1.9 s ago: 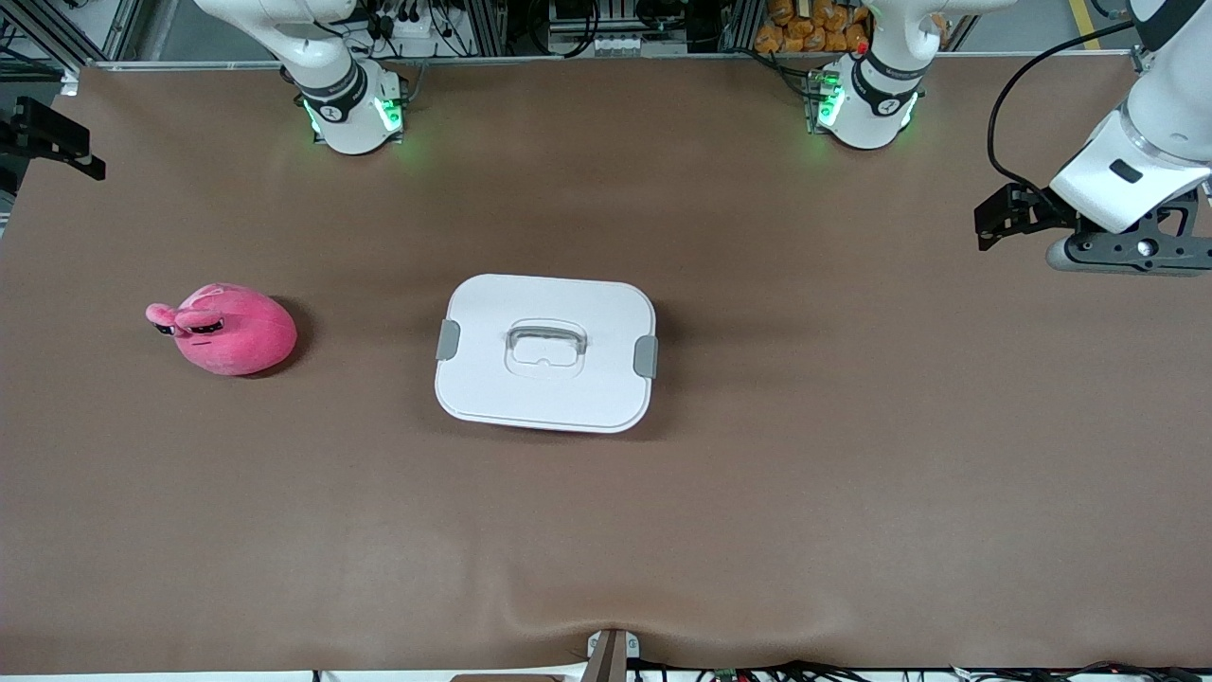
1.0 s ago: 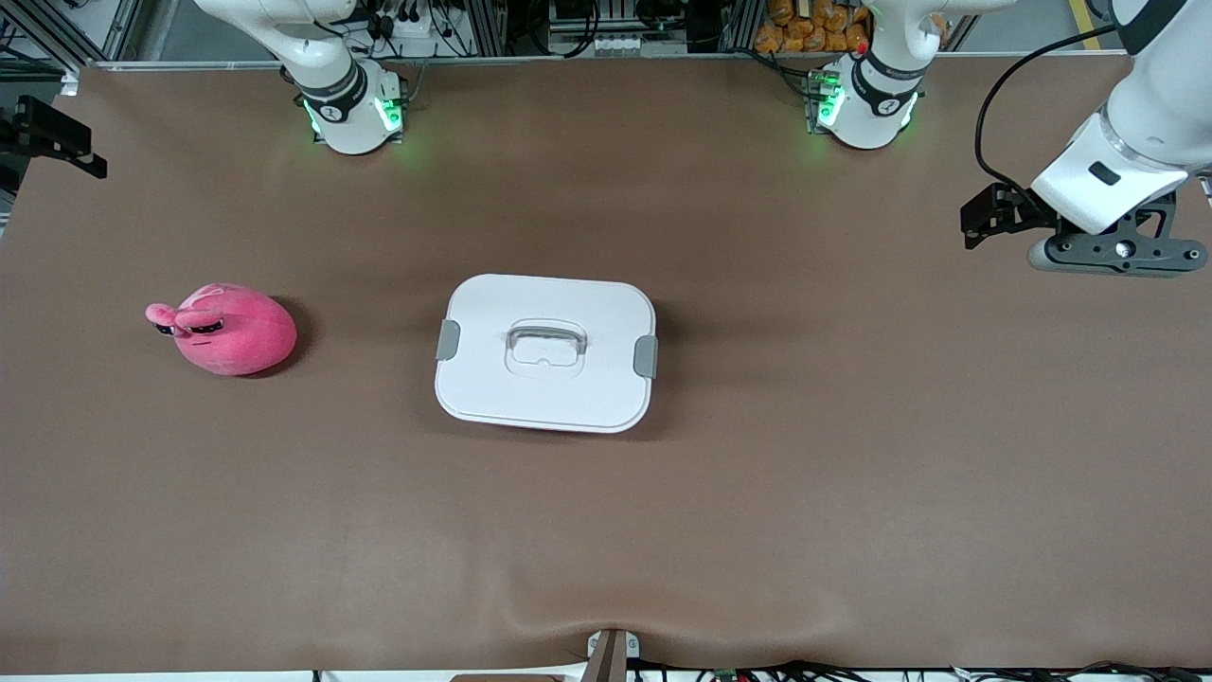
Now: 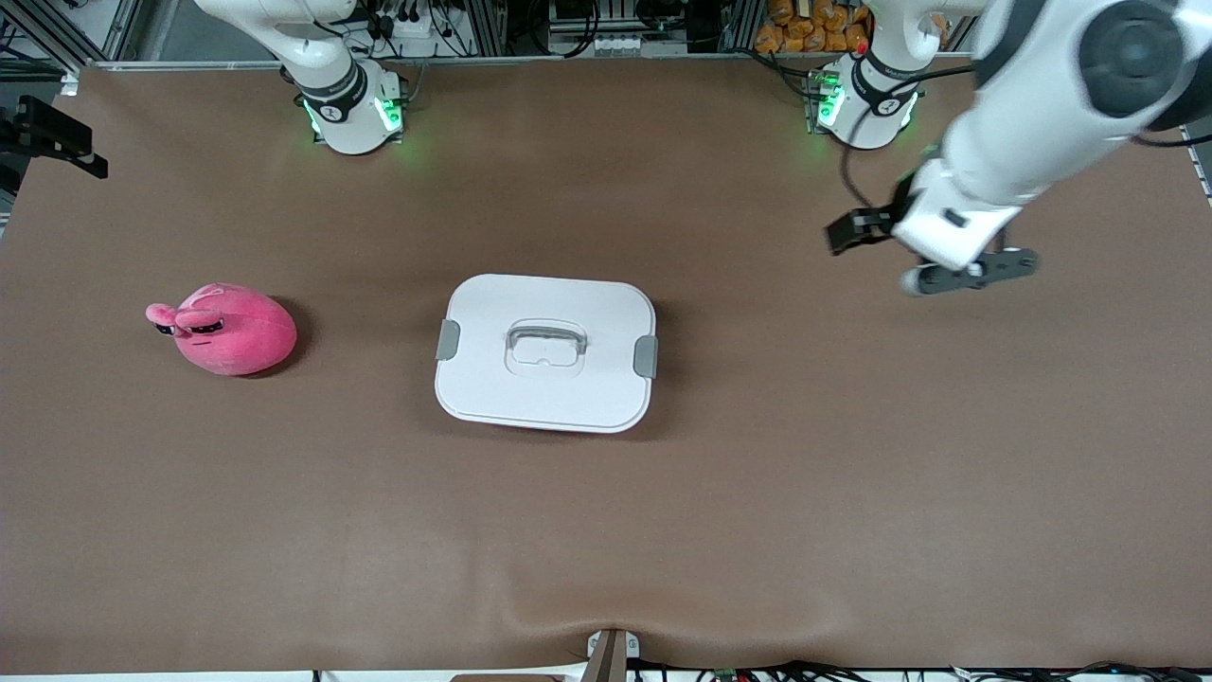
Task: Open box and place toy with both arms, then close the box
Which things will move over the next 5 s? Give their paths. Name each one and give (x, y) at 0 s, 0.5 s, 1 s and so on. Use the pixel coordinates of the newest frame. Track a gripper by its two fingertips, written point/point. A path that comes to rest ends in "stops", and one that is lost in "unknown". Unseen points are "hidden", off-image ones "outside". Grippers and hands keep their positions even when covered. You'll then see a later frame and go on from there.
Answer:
white box lid with grey handle: (545, 352) (545, 352) (545, 352) (545, 352) (545, 352) (545, 352) (545, 352) (545, 352) (545, 355) (539, 356) (608, 396)
robot's left gripper: (844, 254)/(912, 241) (723, 245)/(785, 223) (654, 274)/(708, 243) (579, 310)/(616, 265) (568, 336)/(582, 285) (560, 348)/(564, 299) (553, 342)/(555, 315) (553, 344)/(555, 319) (553, 333)/(554, 330) (548, 332)/(549, 329) (603, 353)/(602, 349)
robot's right gripper: (21, 182)/(104, 171) (21, 182)/(104, 171) (22, 183)/(104, 172) (22, 184)/(104, 174) (26, 204)/(107, 193) (29, 207)/(109, 197) (50, 229)/(126, 219) (49, 231)/(125, 222) (79, 256)/(149, 246) (89, 273)/(154, 256) (103, 287)/(160, 257)

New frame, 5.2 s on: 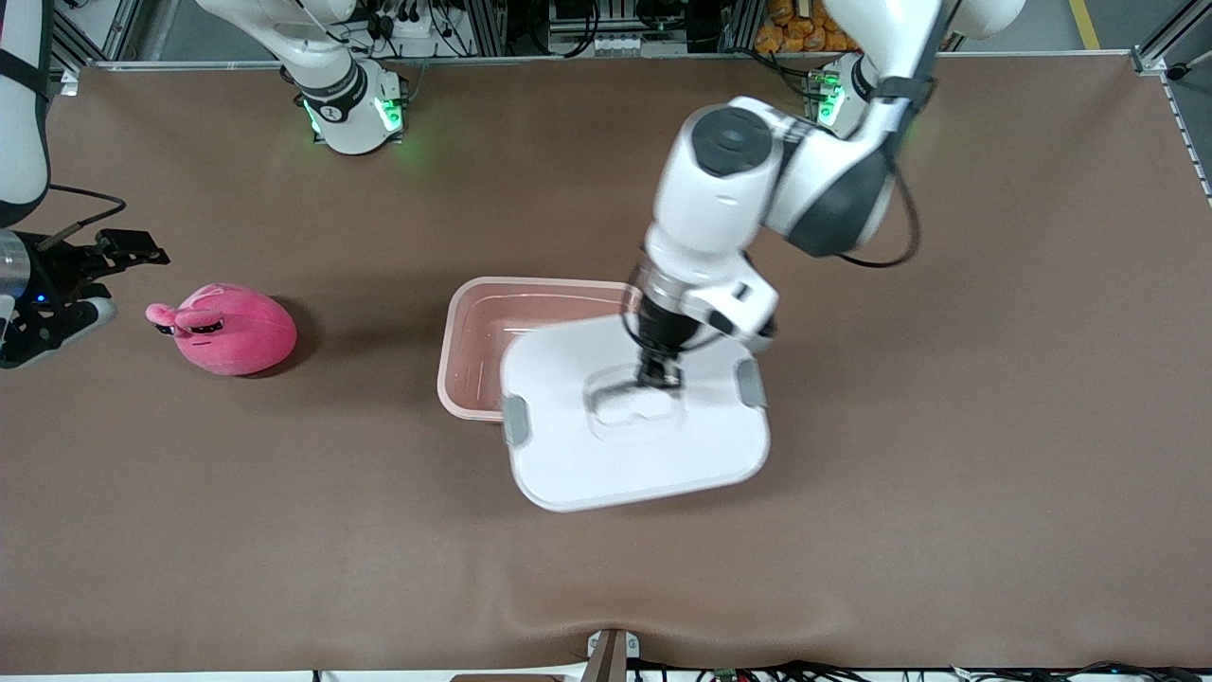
white box lid with grey handle: (634, 411) (766, 424) (854, 397) (939, 380) (931, 371) (925, 368) (920, 365) (916, 362) (927, 428) (929, 475) (927, 513)
pink plush toy: (229, 330) (229, 330) (229, 330) (229, 330) (229, 330) (228, 329) (225, 327) (222, 326) (229, 315) (273, 306) (325, 297)
robot's left gripper: (648, 378)/(647, 374) (780, 397)/(779, 393) (876, 374)/(875, 370) (965, 360)/(966, 356) (955, 352)/(956, 348) (954, 350)/(954, 346) (950, 344)/(951, 340) (940, 342)/(941, 338) (947, 405)/(948, 401) (954, 499)/(956, 496) (950, 510)/(951, 506)
robot's right gripper: (107, 290)/(162, 257) (108, 312)/(156, 270) (120, 338)/(154, 287) (156, 342)/(181, 290) (183, 347)/(201, 295) (201, 343)/(209, 308) (203, 331)/(204, 323) (187, 320)/(189, 313) (190, 305)/(193, 299) (232, 291)/(236, 285) (288, 286)/(294, 281)

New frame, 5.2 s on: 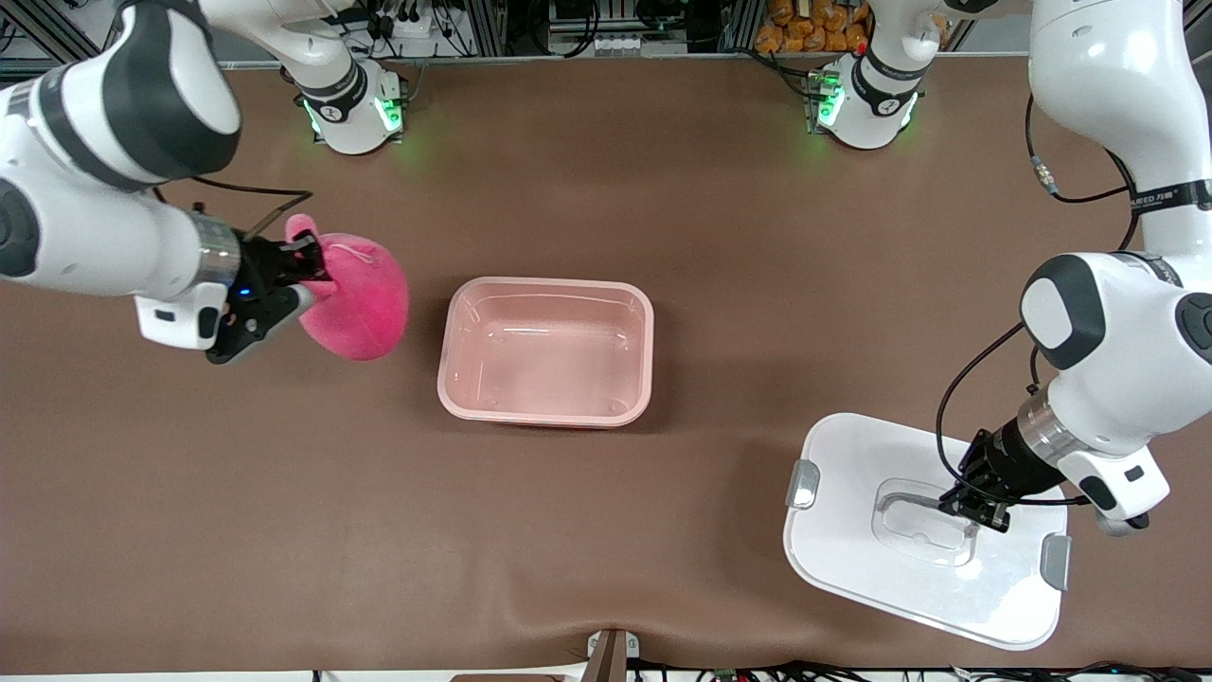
white box lid with grey handle: (926, 530) (920, 489) (882, 466) (879, 464) (882, 464) (877, 464) (858, 456) (829, 442) (811, 435) stops
pink plush toy: (348, 294) (406, 286) (457, 302) (483, 324) (500, 336) (503, 341) (505, 349) (516, 354) (533, 355) (547, 355) (559, 355)
robot's left gripper: (953, 509)/(953, 505) (949, 473)/(948, 469) (910, 450)/(909, 445) (906, 448)/(905, 443) (908, 449)/(907, 444) (907, 448)/(906, 443) (883, 438)/(882, 433) (860, 423)/(859, 419) (834, 415)/(833, 410) stops
robot's right gripper: (321, 280)/(327, 275) (379, 274)/(386, 271) (435, 290)/(442, 288) (465, 310)/(472, 309) (484, 321)/(491, 320) (487, 329)/(494, 328) (489, 337)/(496, 337) (509, 345)/(516, 345) (541, 351)/(548, 352) (577, 359)/(583, 360) (591, 364)/(599, 365)

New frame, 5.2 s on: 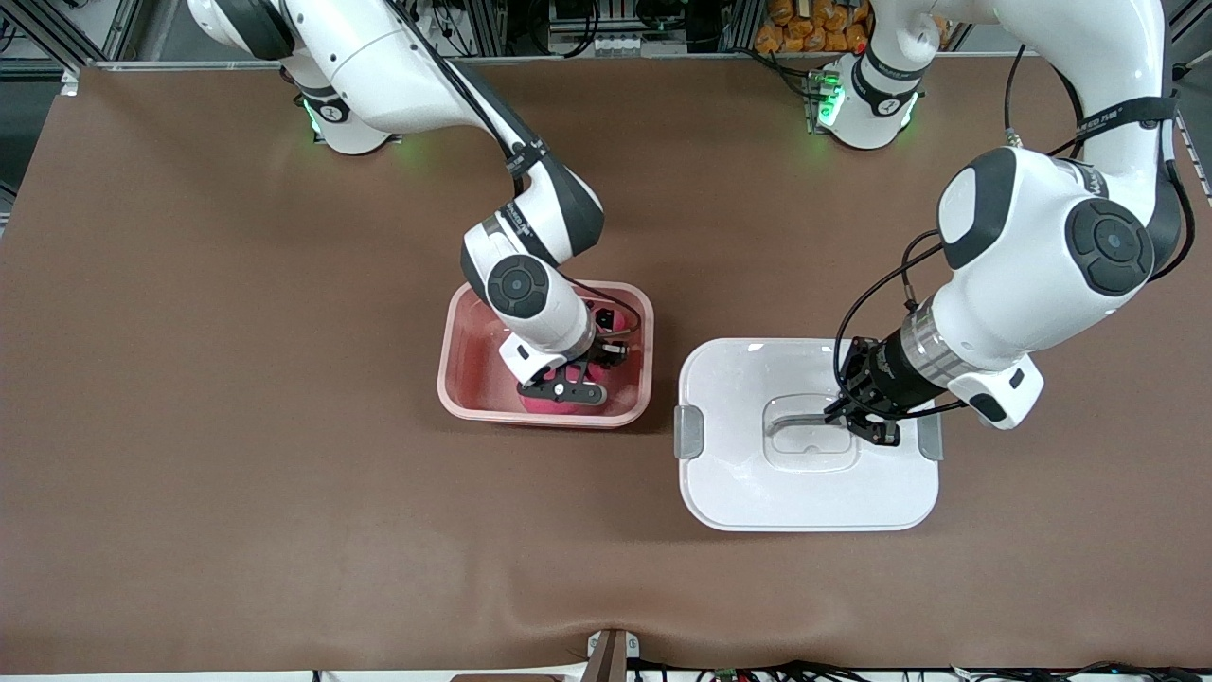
white box lid with grey handle: (807, 434) (794, 430) (781, 427) (759, 421) (693, 401) (630, 376) (578, 352) (561, 349) (549, 353) stops
robot's left gripper: (835, 415)/(835, 410) (834, 414)/(833, 410) (798, 401)/(798, 397) (793, 402)/(792, 398) (725, 387)/(725, 382) (648, 354)/(648, 350) (593, 326)/(593, 322) (573, 321)/(574, 318) (560, 326)/(560, 323) stops
robot's right gripper: (589, 363)/(606, 364) (574, 358)/(625, 361) (553, 359)/(609, 363) (482, 374)/(540, 386) (370, 359)/(428, 381) (294, 336)/(357, 362) (233, 299)/(296, 328) (158, 282)/(223, 306) (89, 251)/(159, 267) (60, 208)/(133, 225) (59, 202)/(135, 210)

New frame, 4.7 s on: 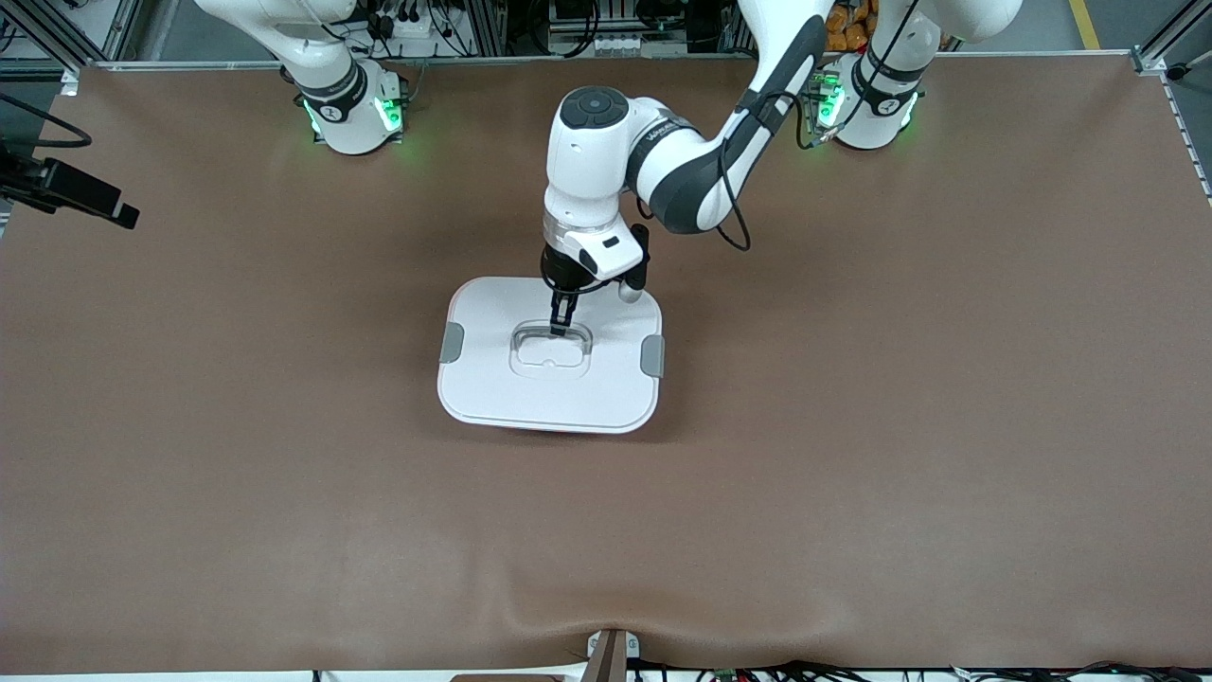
robot's left gripper: (560, 328)/(561, 325) (557, 326)/(558, 323) (555, 326)/(555, 323) (547, 318)/(548, 315) (546, 321)/(547, 312) (552, 336)/(554, 295) (651, 367)/(654, 312) (805, 370)/(812, 308) (873, 335)/(895, 278) (885, 282)/(922, 240) (913, 262)/(967, 232)
robot's right gripper: (60, 206)/(134, 219) (46, 199)/(126, 202) (7, 201)/(93, 196) outside/(85, 190) stops

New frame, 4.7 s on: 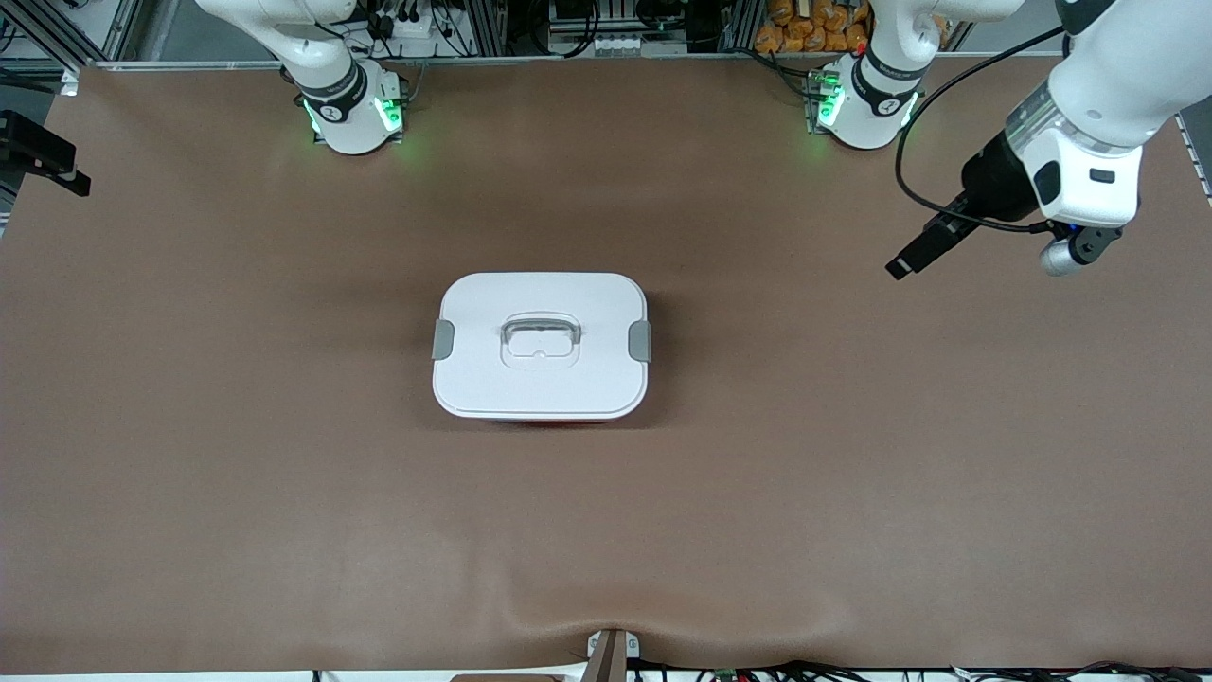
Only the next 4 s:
robot's left gripper: (900, 275)/(940, 237) (920, 259)/(981, 236) (965, 240)/(1044, 234) (995, 224)/(1081, 221) (996, 215)/(1080, 214) (994, 221)/(1078, 221) (990, 225)/(1074, 224) (987, 236)/(1069, 235) (996, 238)/(1077, 236)

